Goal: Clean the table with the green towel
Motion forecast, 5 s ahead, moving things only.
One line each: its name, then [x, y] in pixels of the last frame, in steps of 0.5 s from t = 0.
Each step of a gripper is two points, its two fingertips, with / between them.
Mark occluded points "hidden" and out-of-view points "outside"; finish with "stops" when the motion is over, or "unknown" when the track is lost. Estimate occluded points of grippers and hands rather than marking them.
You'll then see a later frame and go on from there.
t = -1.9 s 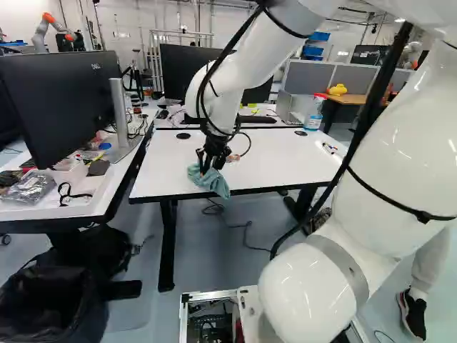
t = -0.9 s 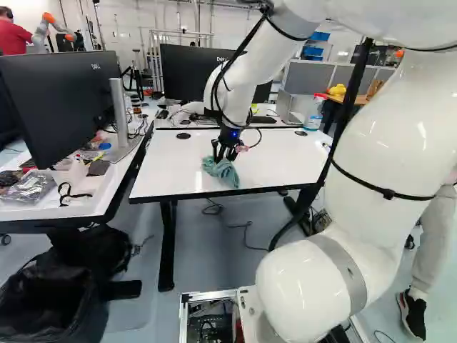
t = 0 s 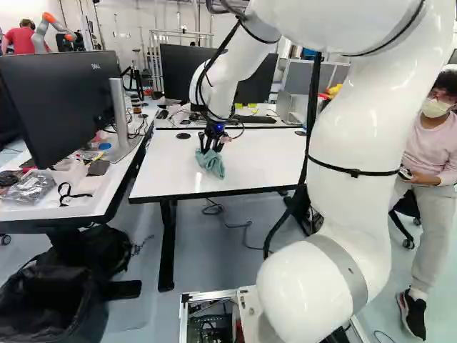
green towel: [211, 162] [203, 165] [198, 170] [202, 176] [213, 177] [221, 176] [224, 172] [218, 165] [208, 162] [197, 163] [185, 165]
robot's right gripper: [206, 163]/[211, 163] [196, 165]/[201, 165] [192, 172]/[197, 172] [197, 179]/[202, 178] [210, 180]/[214, 179] [221, 179]/[226, 179] [221, 172]/[226, 172] [217, 164]/[222, 163] [205, 159]/[210, 159] [193, 159]/[198, 159] [182, 165]/[187, 164]

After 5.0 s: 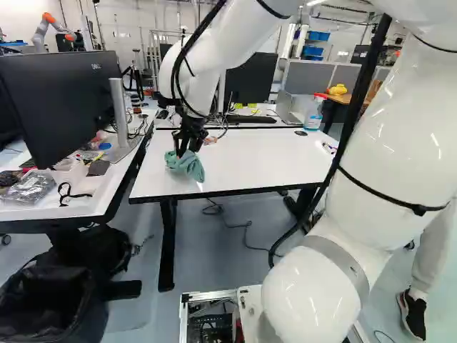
green towel: [185, 165] [189, 163] [192, 162] [196, 160] [200, 159] [205, 158] [210, 156] [208, 164] [208, 165] [213, 166] [216, 164]
robot's right gripper: [182, 165]/[187, 164] [175, 170]/[181, 168] [178, 167]/[183, 166] [192, 159]/[197, 159] [205, 156]/[210, 156] [208, 150]/[212, 150] [207, 157]/[212, 157] [207, 164]/[212, 164] [207, 167]/[212, 167] [208, 169]/[213, 169] [217, 167]/[222, 167]

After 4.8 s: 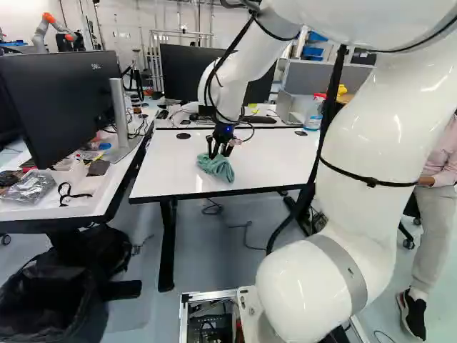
green towel: [216, 166] [217, 161] [211, 159] [204, 161] [196, 164] [197, 171] [205, 170] [206, 167] [196, 166] [185, 171] [182, 171]
robot's right gripper: [214, 169]/[218, 168] [217, 163]/[221, 163] [209, 159]/[213, 159] [198, 161]/[202, 160] [191, 166]/[196, 166] [193, 174]/[197, 173] [205, 173]/[209, 172] [204, 168]/[209, 168] [192, 167]/[197, 166] [180, 172]/[185, 171] [177, 174]/[182, 173]

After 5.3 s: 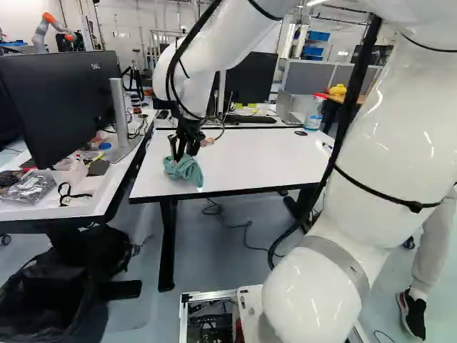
green towel: [184, 169] [197, 157] [210, 151] [221, 147] [231, 143] [240, 139] [246, 135] [253, 131] [260, 129] [266, 127] [272, 126]
robot's right gripper: [180, 170]/[185, 169] [193, 158]/[198, 158] [206, 151]/[211, 150] [218, 147]/[223, 147] [228, 143]/[233, 143] [236, 138]/[241, 139] [244, 135]/[248, 135] [250, 131]/[254, 132] [256, 128]/[260, 129] [263, 126]/[267, 127] [270, 124]/[273, 125]

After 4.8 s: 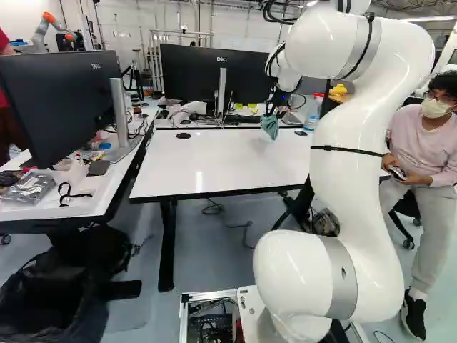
green towel: [270, 126] [275, 124] [273, 132] [272, 139] stops
robot's right gripper: [267, 125]/[271, 126] [273, 123]/[276, 124] [273, 121]/[280, 123] [266, 117]/[289, 123] [263, 117]/[286, 123] [256, 119]/[280, 124] [249, 120]/[273, 126] [241, 122]/[266, 127] [235, 125]/[260, 129] [234, 129]/[261, 133] [234, 134]/[263, 138]

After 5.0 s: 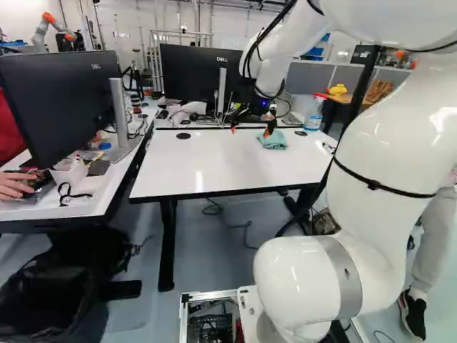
robot's right gripper: [234, 134]/[263, 138] [234, 139]/[264, 143] [234, 145]/[266, 149] [233, 146]/[266, 151] [234, 148]/[266, 151] [234, 149]/[265, 153] [234, 151]/[265, 154] [235, 153]/[265, 155] stops

